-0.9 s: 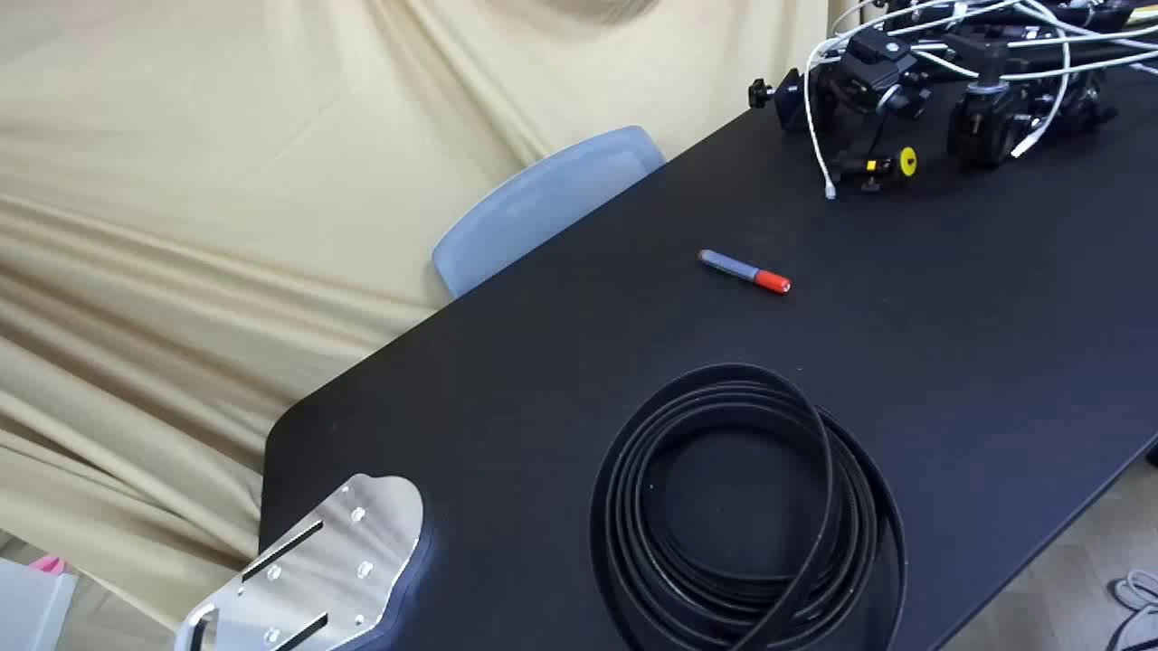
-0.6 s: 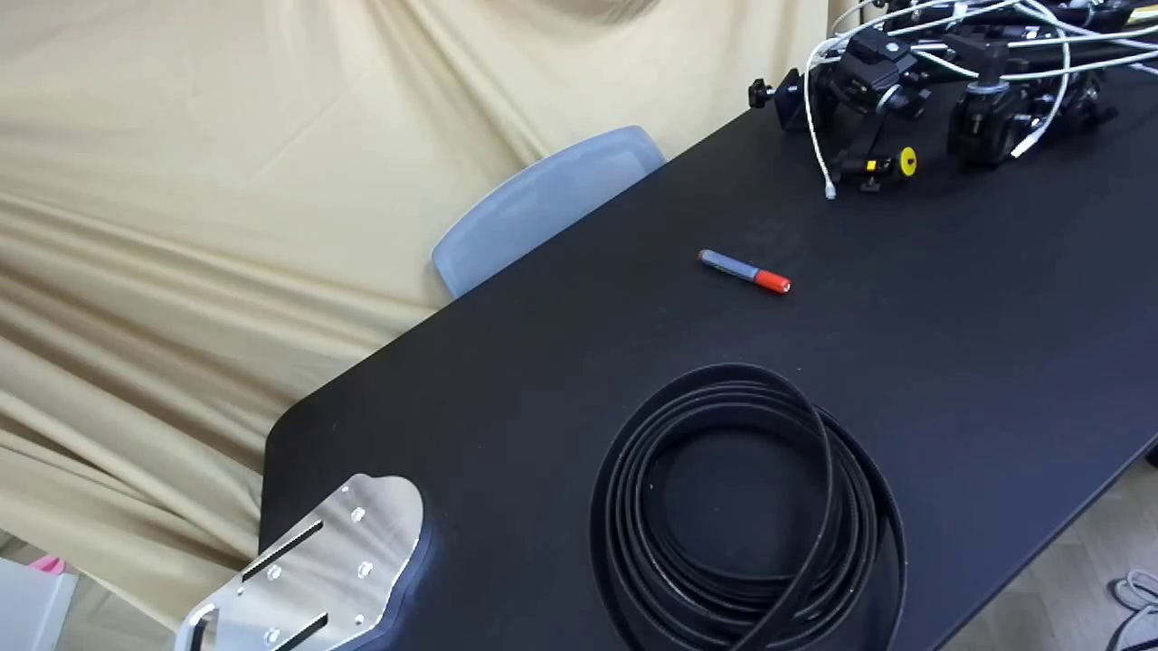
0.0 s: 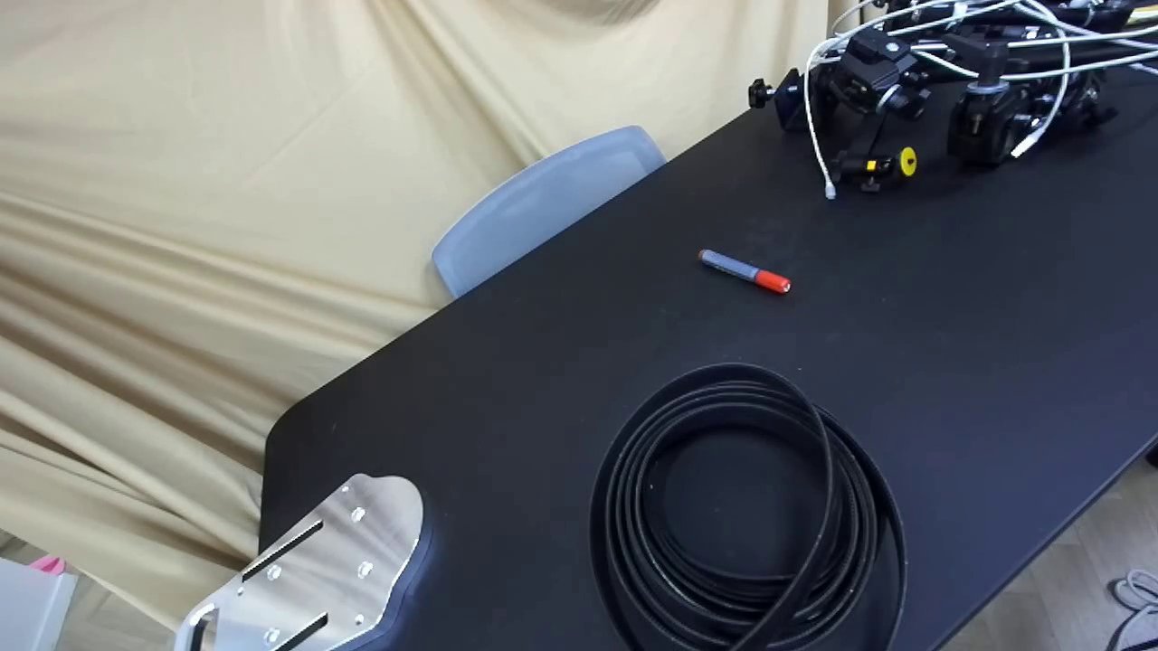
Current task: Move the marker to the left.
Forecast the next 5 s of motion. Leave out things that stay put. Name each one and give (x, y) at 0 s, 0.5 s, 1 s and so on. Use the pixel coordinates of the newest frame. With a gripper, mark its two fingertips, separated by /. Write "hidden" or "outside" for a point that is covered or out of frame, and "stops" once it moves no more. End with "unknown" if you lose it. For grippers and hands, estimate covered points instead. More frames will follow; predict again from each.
gripper: outside outside outside/(943, 21) (900, 46)/(841, 102) (885, 61)/(823, 116) (819, 143)/(748, 187) (794, 201)/(732, 242) (765, 222)/(714, 264) (762, 236)/(715, 278) (755, 254)/(728, 277) (751, 259)/(741, 267)

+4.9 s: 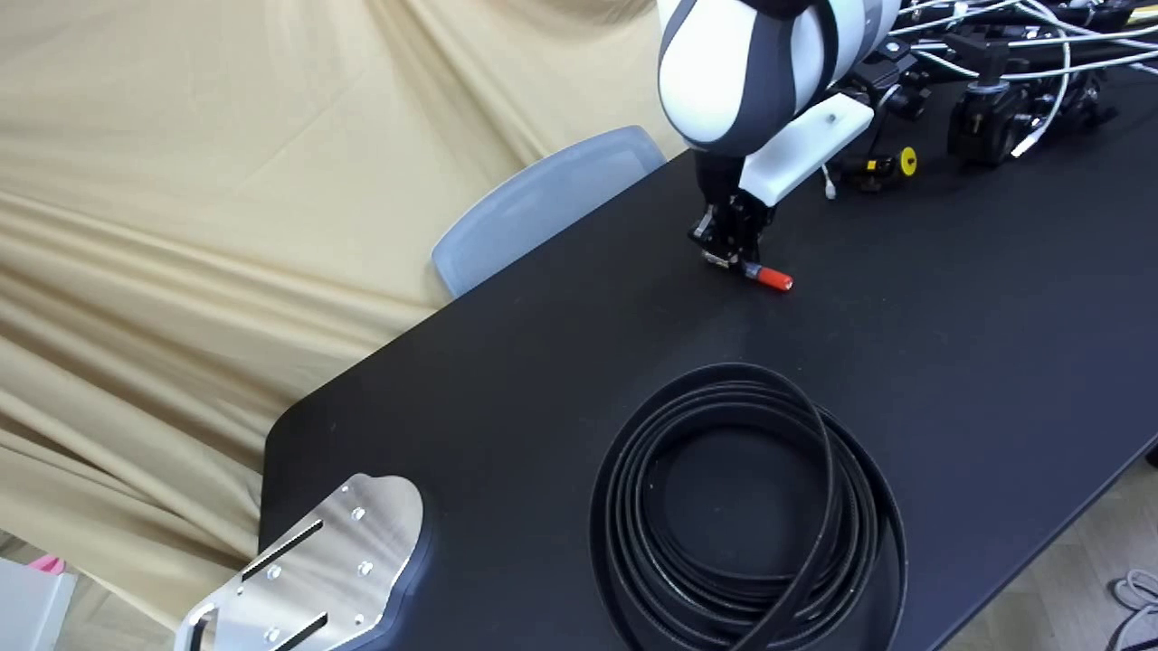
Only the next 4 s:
gray marker with red cap: (747, 269) (749, 263) (772, 231) (815, 207) (879, 218) (913, 229) (920, 237) stops
gripper: (750, 259)/(739, 268) (753, 255)/(742, 264) (754, 212)/(743, 221) (816, 194)/(804, 202) (889, 206)/(874, 214) (916, 214)/(902, 222) (924, 224)/(908, 231) (947, 212)/(896, 231) (964, 181)/(880, 207)

